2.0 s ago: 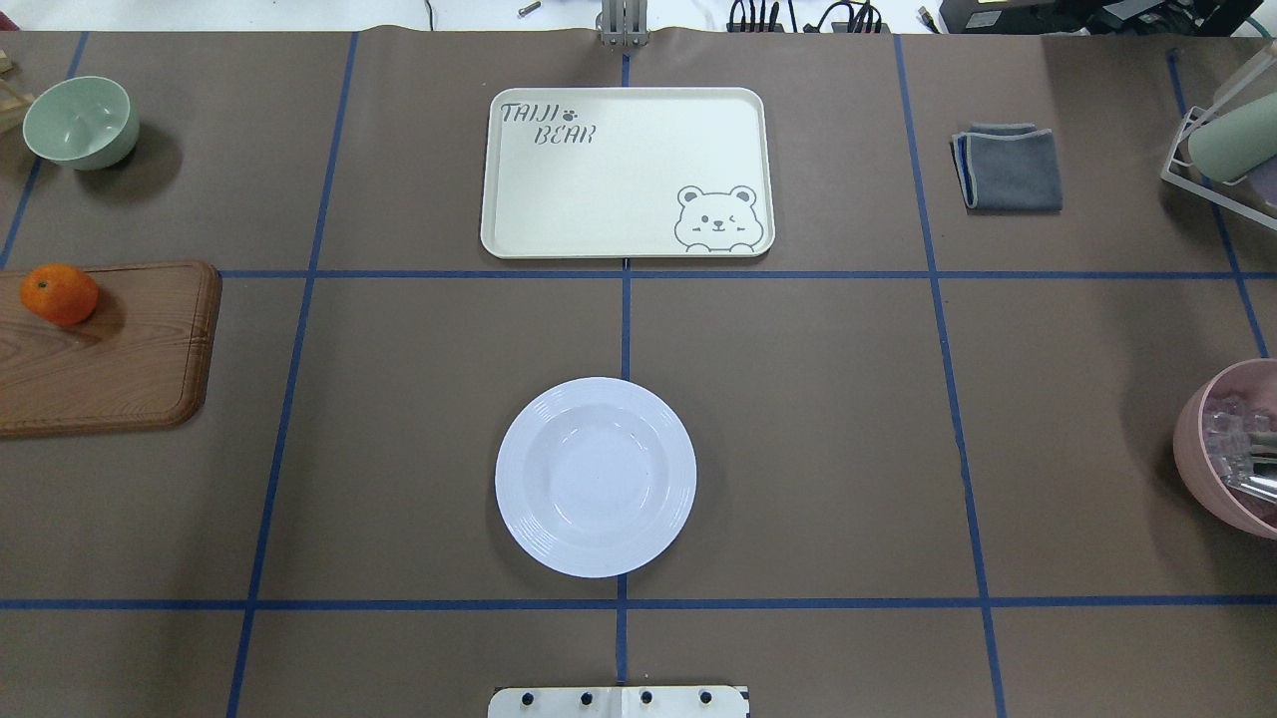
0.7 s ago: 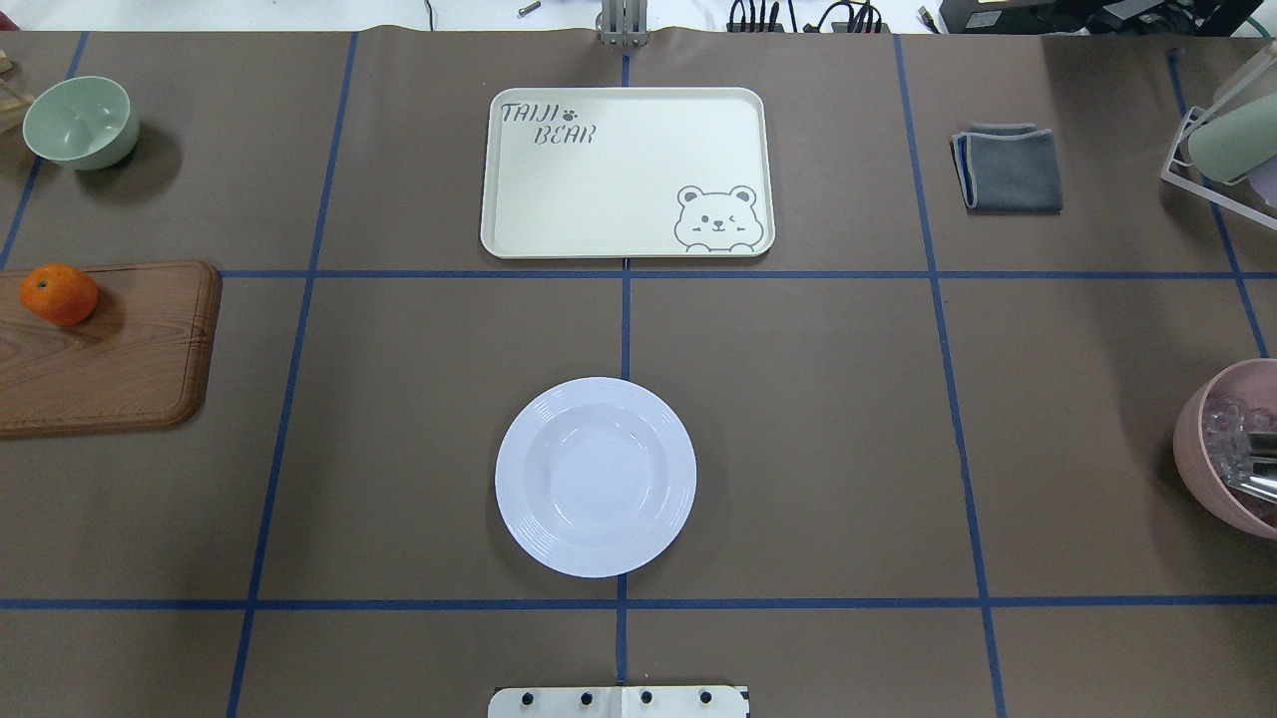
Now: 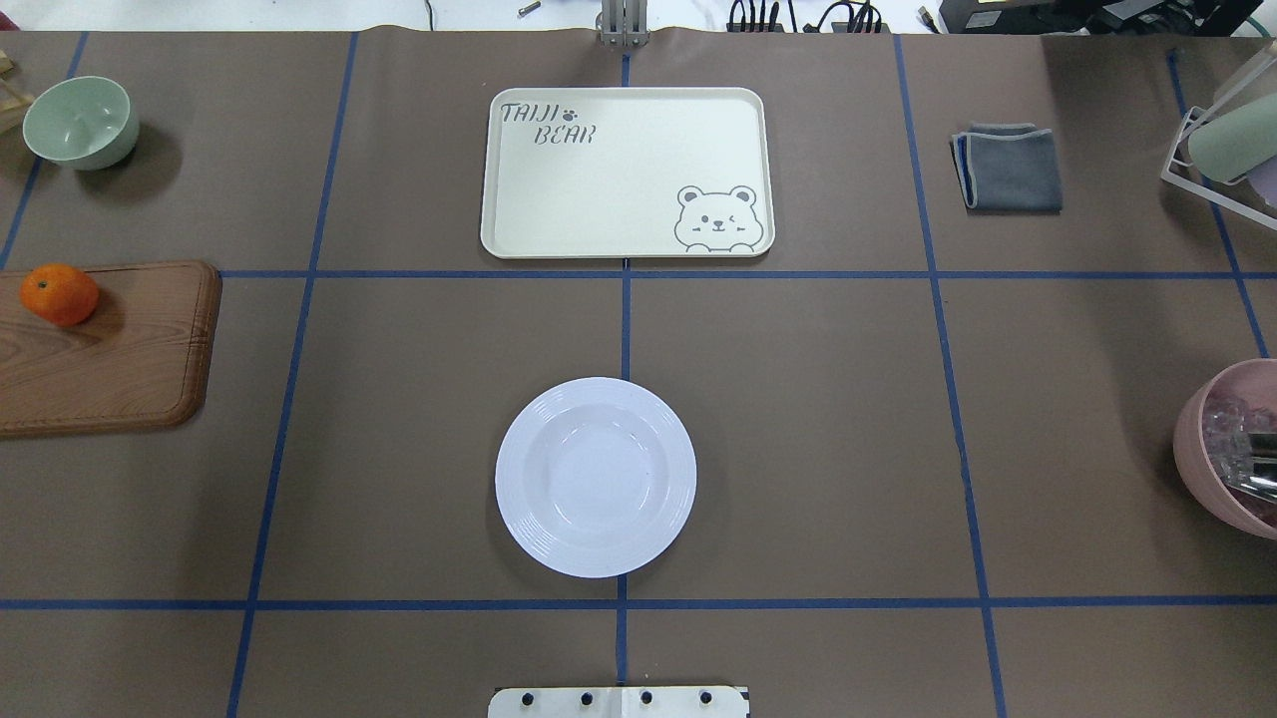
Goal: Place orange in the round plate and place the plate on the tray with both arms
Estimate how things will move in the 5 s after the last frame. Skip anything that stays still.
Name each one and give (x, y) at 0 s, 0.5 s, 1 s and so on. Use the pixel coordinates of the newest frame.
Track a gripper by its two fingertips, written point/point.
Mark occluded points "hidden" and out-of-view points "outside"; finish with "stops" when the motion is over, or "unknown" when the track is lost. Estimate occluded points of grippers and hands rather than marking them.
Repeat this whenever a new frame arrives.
orange: (60, 295) (60, 295) (60, 295) (60, 295) (62, 294) (63, 293) (88, 265) (210, 264) (443, 317) (504, 376) (566, 435)
robot's left gripper: outside outside outside/(33, 283) (35, 262)/(98, 282) (47, 279)/(108, 298) (65, 284)/(112, 301) (97, 249)/(146, 261) (268, 243)/(329, 242) (473, 348)/(534, 339) (559, 452)/(618, 443) (576, 466)/(633, 457)
robot's right gripper: outside (1152, 210)/(1226, 204) (1053, 264)/(1129, 263) (1038, 274)/(1113, 272) (1036, 275)/(1110, 273) (1033, 278)/(1108, 275) (1026, 279)/(1101, 277) (996, 266)/(1070, 276) (942, 254)/(1011, 284) (931, 255)/(999, 287) (921, 258)/(989, 289)

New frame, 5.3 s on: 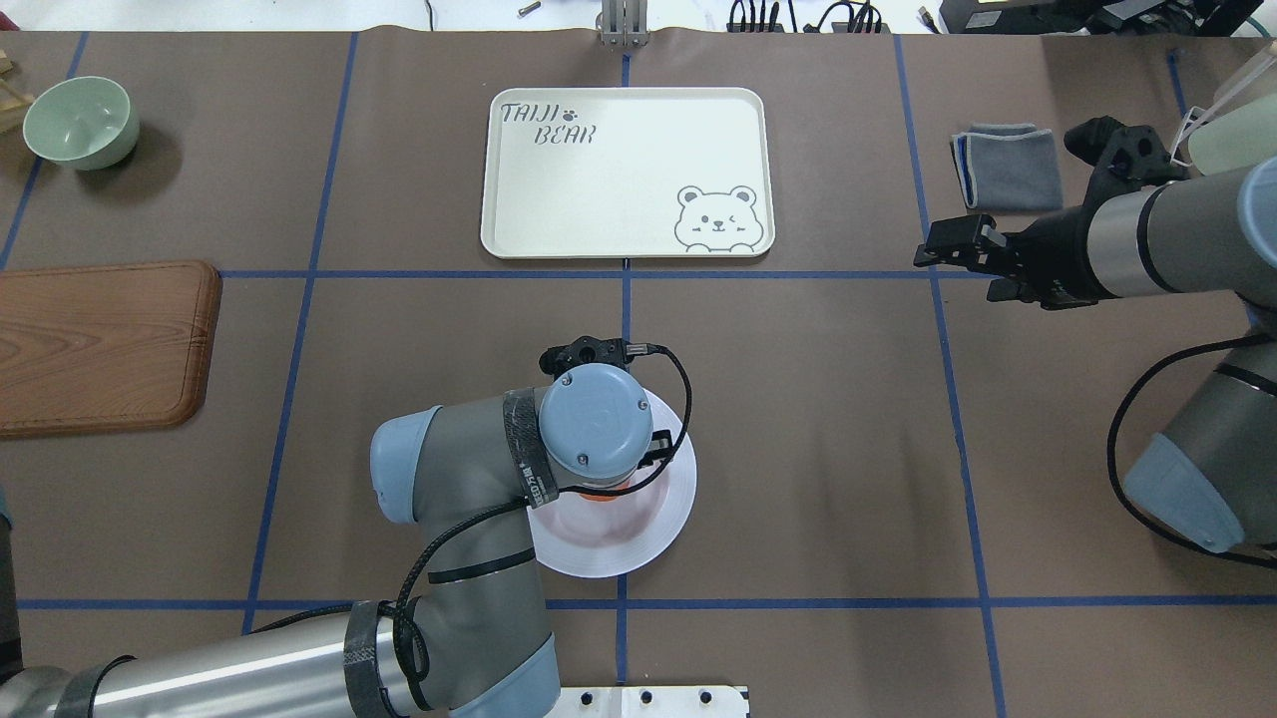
orange: (601, 469) (601, 469) (601, 469) (601, 469) (601, 469) (601, 469) (601, 469) (598, 467) (591, 453) (580, 422) (549, 333)
white round plate: (595, 477) (595, 477) (595, 477) (595, 477) (595, 477) (595, 477) (595, 477) (592, 475) (587, 463) (579, 434) (565, 359)
robot's left gripper: (569, 456)/(645, 446) (477, 366)/(558, 365) (218, 219)/(303, 235) outside/(26, 186) outside outside outside outside outside outside outside
robot's right gripper: (915, 259)/(983, 290) (883, 277)/(948, 310) (804, 336)/(860, 377) (735, 419)/(786, 462) (677, 489)/(729, 525) (665, 514)/(705, 541) (652, 515)/(683, 536) (656, 512)/(667, 519) (654, 495)/(663, 502) (650, 444)/(652, 446) (640, 377)/(642, 380)

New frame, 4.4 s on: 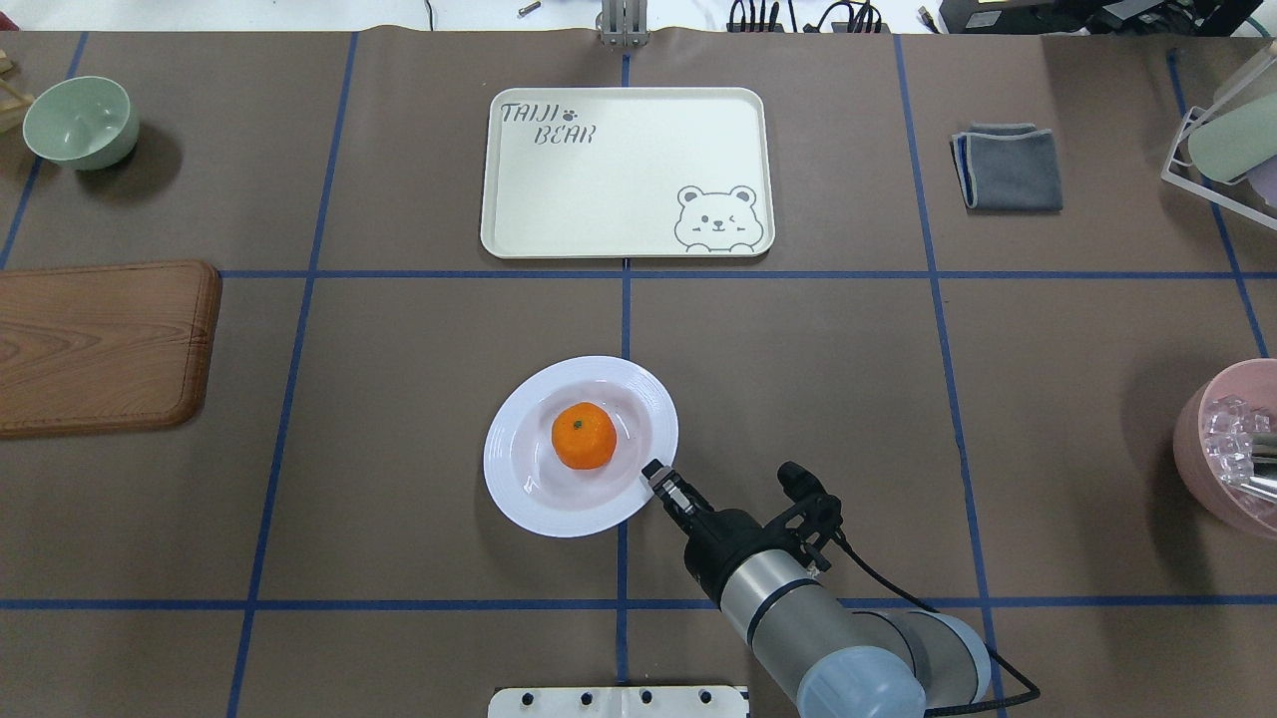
orange: (585, 435) (553, 346) (567, 241) (589, 144) (623, 104) (624, 118) stops
white round plate: (581, 445) (567, 370) (577, 262) (593, 160) (623, 118) (622, 134) (620, 146) stops
robot's right gripper: (651, 453)/(654, 457) (642, 388)/(644, 390) (639, 294)/(640, 297) (649, 180)/(650, 183) (669, 141)/(669, 145) (656, 161)/(670, 191) (654, 183)/(708, 226) (771, 189)/(844, 201) (1016, 159)/(1093, 143) outside outside

